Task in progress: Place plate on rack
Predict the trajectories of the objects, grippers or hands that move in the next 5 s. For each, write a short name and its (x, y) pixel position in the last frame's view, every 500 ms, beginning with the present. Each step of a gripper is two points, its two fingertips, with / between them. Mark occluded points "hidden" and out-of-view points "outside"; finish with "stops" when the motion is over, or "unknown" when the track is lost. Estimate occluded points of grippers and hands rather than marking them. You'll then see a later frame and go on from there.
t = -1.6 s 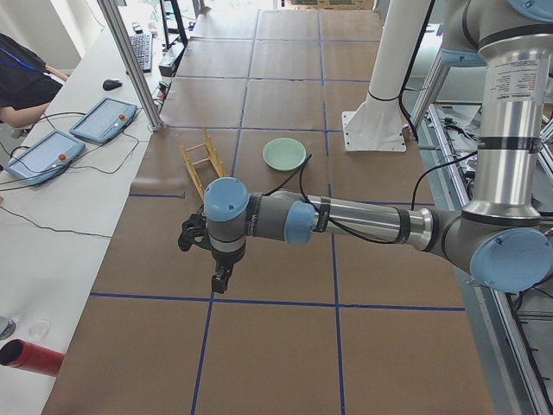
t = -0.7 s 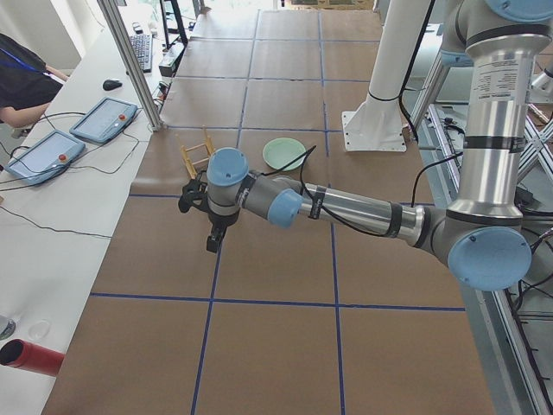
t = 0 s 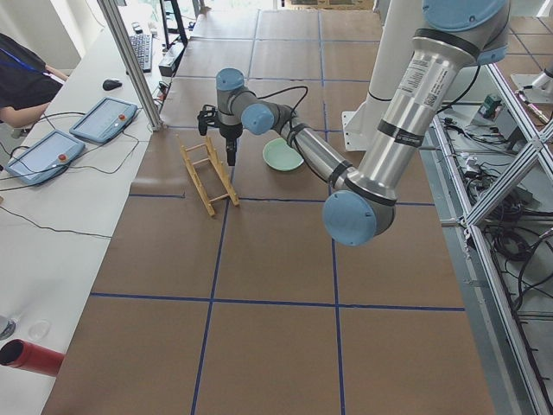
light green plate: (284, 154) (284, 154) (284, 154) (284, 154) (284, 154) (284, 152) (276, 137) (269, 122) (249, 100) (206, 101) (163, 108)
robot's left gripper: (231, 167)/(232, 148) (253, 141)/(248, 127) (269, 143)/(264, 132) (277, 145)/(272, 134) (277, 144)/(274, 138) (277, 146)/(275, 143) (276, 144)/(276, 143) (272, 120)/(272, 120) (248, 76)/(248, 76) (206, 73)/(206, 73) (162, 82)/(162, 81)

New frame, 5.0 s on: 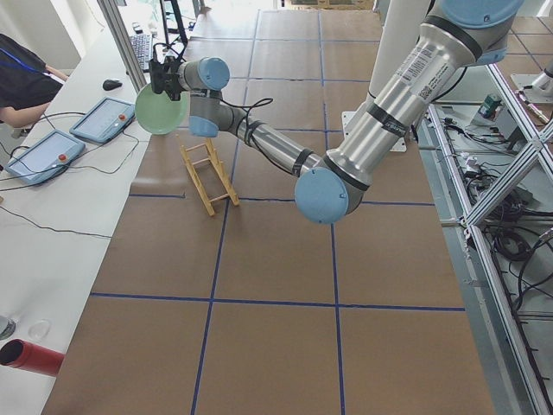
light green plate: (161, 109) (172, 109) (182, 111) (192, 126) (194, 135) stops
robot's left gripper: (162, 82)/(162, 81) (182, 85)/(182, 85) (187, 92)/(187, 92) (196, 103)/(196, 103) (199, 113)/(199, 113) (199, 118)/(199, 116) (197, 130)/(198, 109) (200, 146)/(199, 123) (206, 166)/(212, 147) (204, 215)/(219, 195) (235, 288)/(247, 260)

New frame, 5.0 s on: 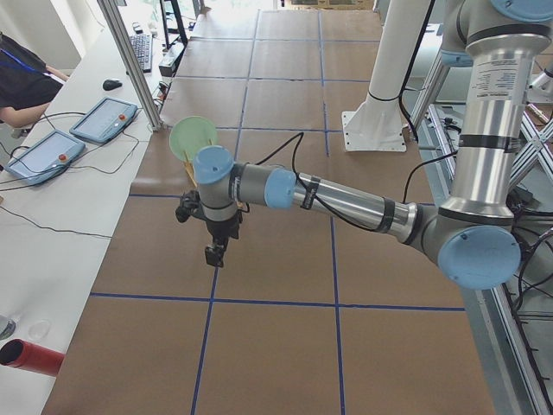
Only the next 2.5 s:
robot's left gripper: (237, 290)/(249, 261) (247, 305)/(257, 274) stops

